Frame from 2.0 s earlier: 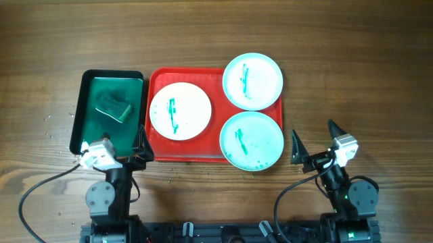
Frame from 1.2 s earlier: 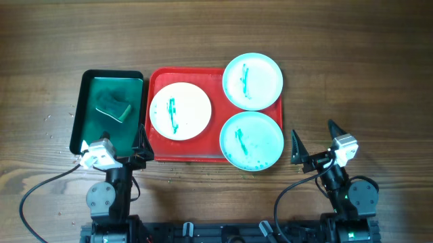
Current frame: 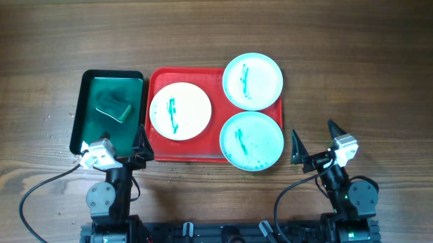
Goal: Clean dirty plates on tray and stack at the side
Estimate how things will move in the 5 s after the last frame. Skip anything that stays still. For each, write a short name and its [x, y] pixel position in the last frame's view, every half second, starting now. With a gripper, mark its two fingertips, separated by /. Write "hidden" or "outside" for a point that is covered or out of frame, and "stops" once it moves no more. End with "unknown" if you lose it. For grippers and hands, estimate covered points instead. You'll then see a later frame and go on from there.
robot's left gripper: [107, 131]/[139, 125] [107, 131]/[139, 125] [107, 131]/[139, 125] [107, 131]/[139, 125] [107, 131]/[139, 125] [107, 131]/[139, 125] [106, 132]/[139, 124] [89, 92]/[126, 79] [119, 87]/[144, 76] [110, 108]/[117, 99] [104, 102]/[109, 97]
robot's right gripper: [293, 130]/[328, 120] [293, 130]/[328, 120] [293, 130]/[328, 120] [293, 130]/[328, 120] [293, 130]/[328, 120] [294, 130]/[328, 120] [292, 130]/[327, 118] [283, 89]/[314, 77] [271, 70]/[301, 66] [221, 80]/[247, 75] [221, 85]/[246, 81]

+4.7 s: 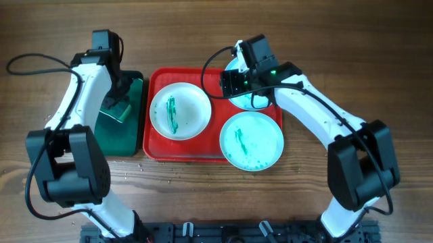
green sponge: [116, 109] [116, 110] [116, 110] [114, 113] [114, 116] [115, 117] [119, 117] [137, 112] [156, 108] [163, 105] [166, 110]
robot's left gripper: [112, 97]/[117, 92] [103, 105]/[110, 98] [106, 100]/[109, 96] [110, 107]/[118, 99] [113, 111]/[120, 104] [107, 101]/[115, 93] [116, 118]/[123, 110] [113, 104]/[113, 104] [154, 95]/[154, 95] [163, 98]/[163, 98] [170, 101]/[170, 100]
robot's right gripper: [221, 83]/[246, 79] [220, 84]/[244, 80] [220, 85]/[244, 81] [220, 84]/[244, 80] [219, 84]/[244, 80] [219, 84]/[244, 80] [219, 84]/[244, 80] [218, 84]/[241, 83] [209, 93]/[224, 92] [205, 107]/[209, 106] [214, 106]/[214, 106]

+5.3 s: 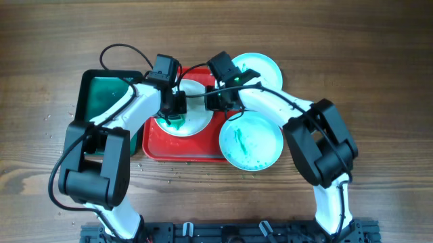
green sponge: [174, 119] [174, 117] [173, 115] [176, 116] [173, 107] [177, 103] [199, 112] [197, 99] [188, 97] [175, 102] [186, 113]
robot's left gripper: [175, 110]/[175, 110] [183, 110]/[183, 110] [188, 118]/[188, 118] [179, 114]/[179, 114] [170, 101]/[170, 101] [173, 96]/[173, 96] [198, 108]/[198, 108] [187, 109]/[187, 109] [169, 106]/[169, 106] [186, 103]/[186, 103] [192, 112]/[192, 112]

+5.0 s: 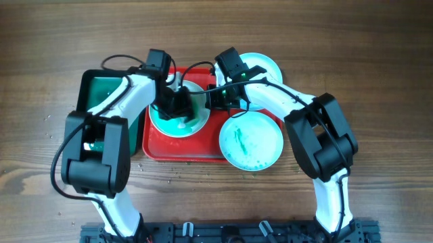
green sponge: [186, 113] [172, 104] [135, 72] [137, 72] [138, 72] [148, 73] [163, 74] stops
white plate: [179, 109] [180, 108] [194, 95] [193, 97] [192, 98] [243, 94] [327, 86] [321, 104] stops
robot's left gripper: [192, 112]/[192, 112] [176, 102]/[176, 102] [131, 64]/[131, 64] [133, 60]/[134, 60] [133, 58]/[134, 58] [146, 64]/[147, 64] [159, 65]/[159, 65] stops
robot's right gripper: [207, 106]/[209, 106] [209, 105]/[209, 105] [226, 88]/[227, 88] [227, 81]/[227, 81] [217, 90]/[217, 90] [268, 74]/[269, 74] [356, 103]/[356, 103] [340, 119]/[349, 127] [296, 116]/[309, 119] [278, 141]/[287, 141] [280, 144]/[281, 144]

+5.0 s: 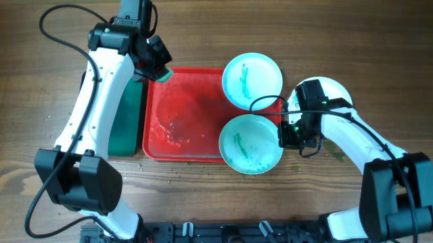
green sponge: [163, 74] [163, 74] [163, 74] [162, 74] [162, 79] [166, 101] [180, 115] [189, 111] [192, 112] [178, 98] [153, 72]
mint green plate: [251, 144] [203, 126] [185, 124] [182, 125] [181, 121] [186, 113] [186, 113] [185, 109] [185, 108] [189, 109] [194, 111]
robot's left gripper: [159, 65]/[159, 65] [159, 65]/[159, 65] [159, 65]/[159, 65] [157, 65]/[157, 65] [156, 70]/[157, 70] [168, 96]/[168, 96] [193, 116]/[193, 116] [178, 107]/[179, 107] [198, 126]/[198, 126] [164, 96]/[164, 96] [151, 64]/[151, 64]
robot's right gripper: [280, 144]/[281, 144] [235, 121]/[235, 121] [206, 120]/[220, 120] [207, 115]/[210, 114] [211, 116]/[211, 116] [214, 112]/[214, 112] [215, 111]/[215, 111] [214, 110]/[214, 110] [213, 111]/[213, 111] [214, 110]/[214, 110] [226, 105]/[226, 104]

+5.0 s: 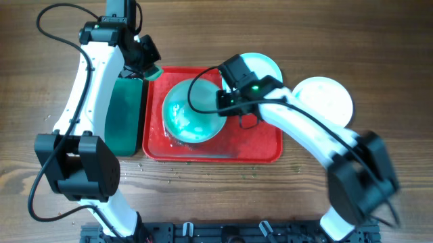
green sponge: [153, 72] [154, 71] [154, 71] [154, 74] [154, 73] [154, 74] [154, 74] [154, 74] [154, 75] [154, 79] [166, 92]
mint green plate: [194, 111] [212, 89] [209, 88] [302, 70] [321, 101] [322, 104] stops
light blue plate: [252, 82] [252, 82] [252, 82] [252, 82] [252, 82] [252, 82] [252, 82] [238, 92] [214, 108] [200, 119] [198, 119]
robot's left gripper: [151, 64]/[151, 64] [151, 63]/[151, 63] [151, 63]/[151, 63] [151, 65]/[151, 65] [151, 65]/[151, 65] [151, 65]/[151, 65] [151, 66]/[151, 66] [151, 66]/[151, 66] [151, 66]/[151, 66] [152, 71]/[152, 71] [165, 84]/[165, 84]
robot's right gripper: [226, 105]/[226, 104] [238, 93]/[238, 93] [232, 93]/[233, 93] [338, 79]/[338, 80] [352, 114]/[353, 115] [284, 76]/[300, 80] [276, 76]/[283, 76] [279, 76]/[279, 76] [237, 104]/[237, 104] [226, 114]/[234, 114] [227, 122]/[227, 122]

